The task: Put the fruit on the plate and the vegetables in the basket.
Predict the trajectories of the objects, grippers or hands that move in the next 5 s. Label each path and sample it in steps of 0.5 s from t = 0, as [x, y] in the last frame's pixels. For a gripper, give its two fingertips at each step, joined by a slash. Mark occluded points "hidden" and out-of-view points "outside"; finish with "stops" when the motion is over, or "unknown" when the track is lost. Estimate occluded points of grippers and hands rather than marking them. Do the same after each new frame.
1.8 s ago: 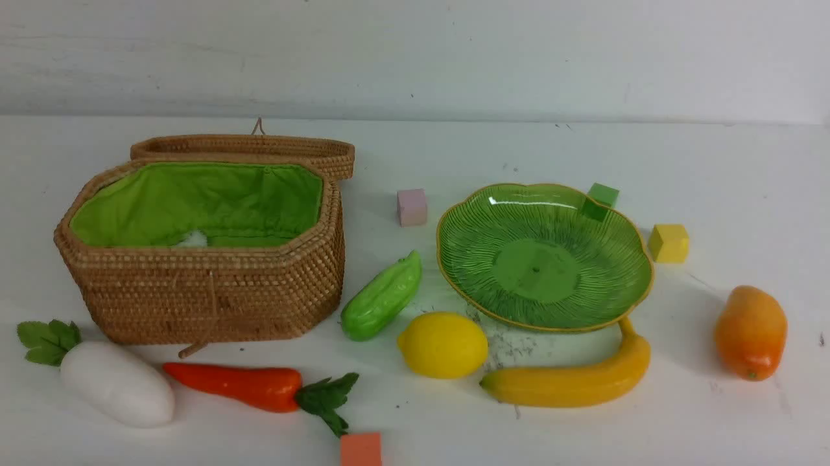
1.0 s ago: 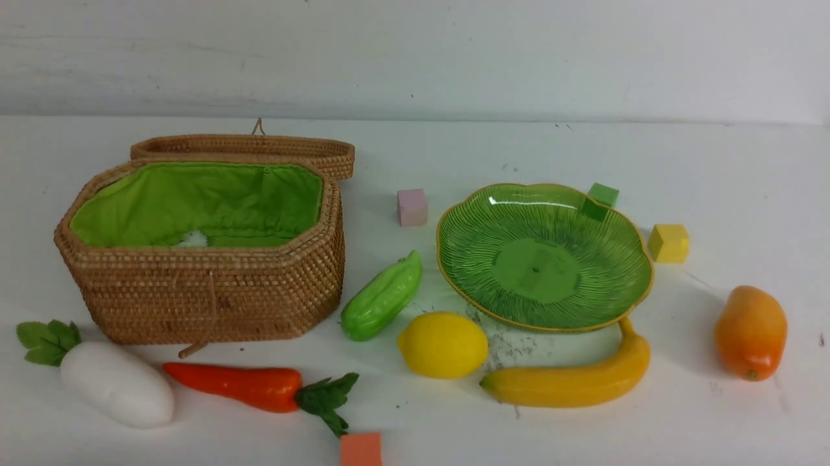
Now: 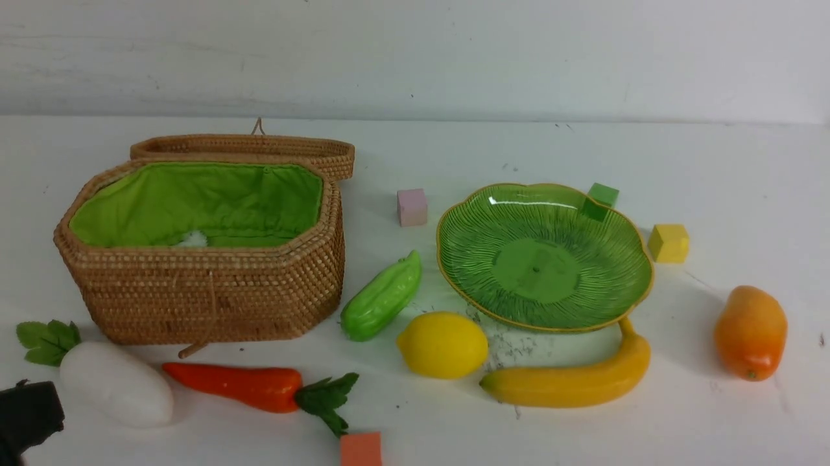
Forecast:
white radish with green leaves: [108, 378] [108, 378] [108, 378] [108, 378] [108, 378] [108, 378] [93, 386] [60, 402] hidden [101, 114] [170, 136]
robot's left gripper: [46, 404]/[46, 404] [62, 401]/[62, 401] [93, 414]/[93, 414] [86, 397]/[154, 373] [75, 389]/[150, 350] [91, 413]/[159, 374] [81, 421]/[142, 389] [51, 435]/[113, 407] outside/[49, 397] outside/[40, 212] [163, 142]/[204, 183]

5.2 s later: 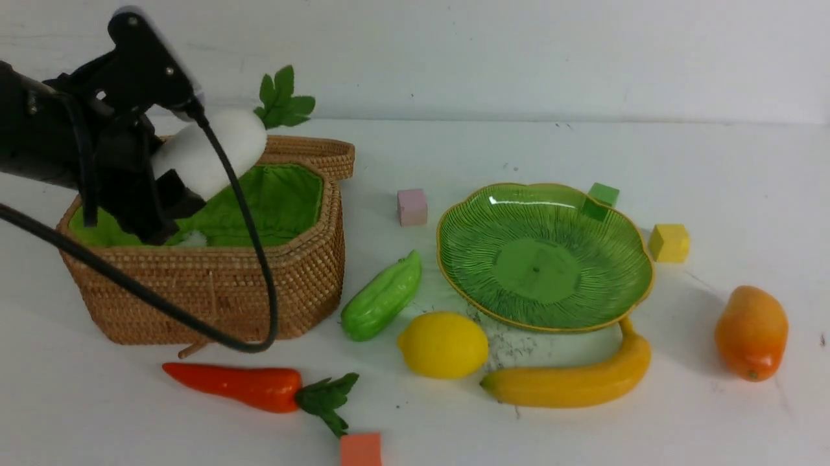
white radish with green leaves: [217, 150] [198, 172] [171, 243] [171, 243] [171, 243] [171, 243] [171, 243] hidden [171, 243] stops
orange carrot with green leaves: [259, 388] [259, 388] [259, 388] [259, 388] [259, 388] [258, 396] [251, 386] [231, 207] [207, 157] [244, 255] [244, 255]
robot's left gripper: [165, 161]/[197, 206] [143, 160]/[174, 214] [140, 145]/[185, 174] [224, 429]/[224, 430] [263, 368]/[281, 435] [279, 382]/[287, 425] [275, 394]/[282, 436] [206, 147]/[236, 190] [217, 131]/[242, 171] [211, 128]/[254, 174] [385, 325]/[385, 325]

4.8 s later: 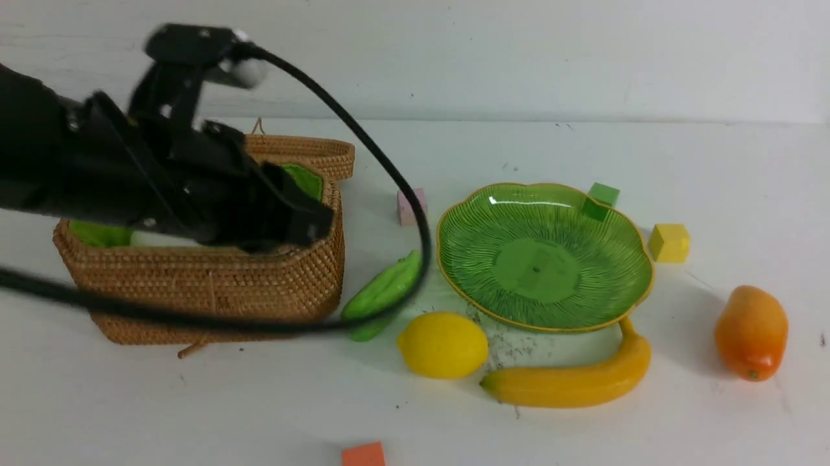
yellow lemon: [442, 344] [442, 344] [442, 344] [442, 344] [441, 347] [432, 336] [474, 276] [517, 228] [525, 247] [542, 242] [546, 241]
robot's left gripper: [322, 225]/[333, 228] [414, 340]/[419, 351] [457, 297]/[465, 367] [451, 313]/[455, 368] [451, 321]/[456, 381] [439, 321]/[444, 377] [484, 203]/[510, 259] [509, 200]/[541, 247] [529, 204]/[561, 254] [542, 257]/[549, 263] [391, 265]/[391, 265]

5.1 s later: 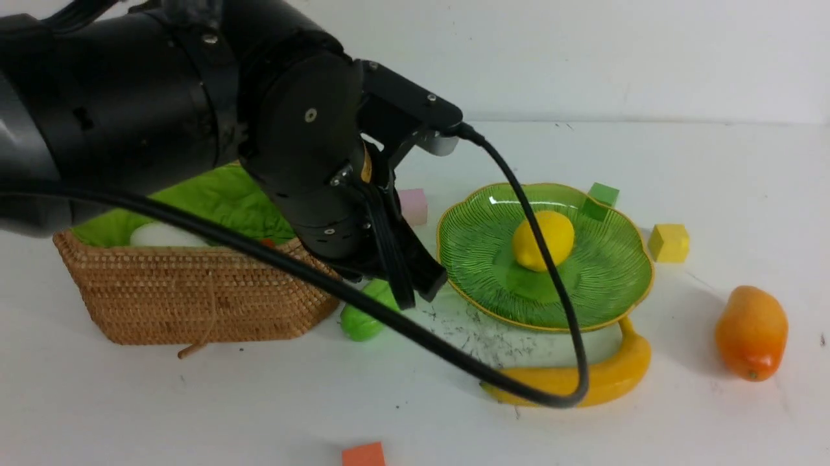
green bitter gourd: [381, 298] [381, 298] [381, 298] [381, 298] [386, 300] [383, 285] [308, 181] [238, 135] [194, 143] [234, 212] [243, 225]
robot's left gripper: [374, 266]/[374, 266] [365, 269]/[397, 289] [365, 277]/[405, 311] [366, 286]/[402, 322] [371, 301]/[398, 329] [364, 284]/[393, 311] [323, 180]/[349, 222] [121, 127]/[138, 172] [139, 116]/[158, 159] [132, 120]/[172, 176] [132, 64]/[132, 64]

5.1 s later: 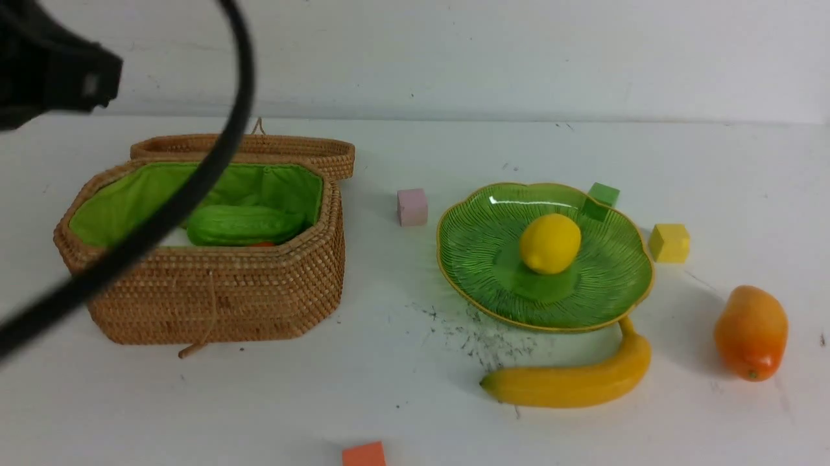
yellow banana: [573, 379] [573, 379] [573, 379] [573, 379] [573, 379] [595, 384] [571, 296] [555, 256] [534, 285] stops
robot's left gripper: [100, 83]/[100, 83] [66, 400]/[66, 400] [72, 452]/[72, 453] outside outside outside [69, 440]/[69, 441] [63, 428]/[65, 430] [72, 448]/[74, 450] outside outside
robot's right gripper: outside [825, 305]/outside [628, 378]/[638, 347] [569, 419]/[575, 364] [558, 422]/[559, 372] [568, 433]/[569, 401] [523, 268]/[533, 234] [514, 272]/[530, 240] [565, 237]/[605, 201] [751, 284]/[804, 301] [710, 324]/[771, 347]

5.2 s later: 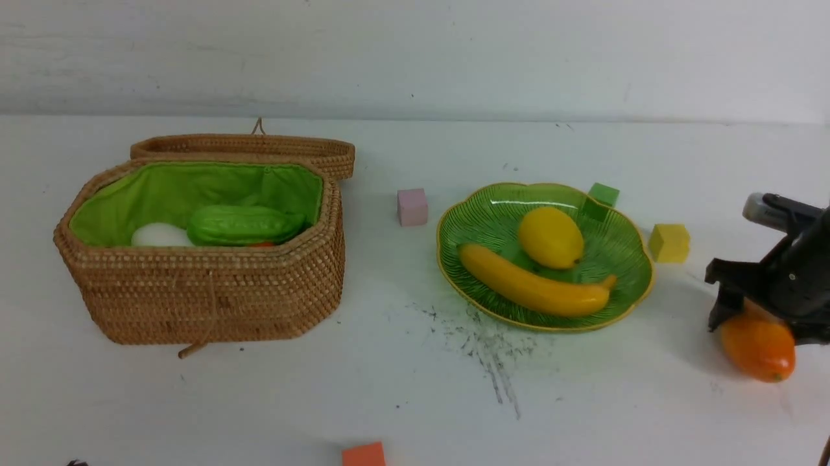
yellow lemon: [551, 238] [542, 237] [532, 236] [523, 236] [535, 239] stops
orange mango: [753, 337] [699, 305] [645, 274] [590, 243] stops
robot's left gripper: outside [71, 447]/[75, 452] [63, 430]/[69, 437] [60, 423]/[66, 430] [36, 379]/[36, 379] [5, 400]/[5, 400] outside outside outside stops
robot's right gripper: [711, 326]/[767, 344] [609, 194]/[661, 200] [582, 204]/[640, 207] [700, 89]/[729, 90] outside outside outside outside outside outside outside

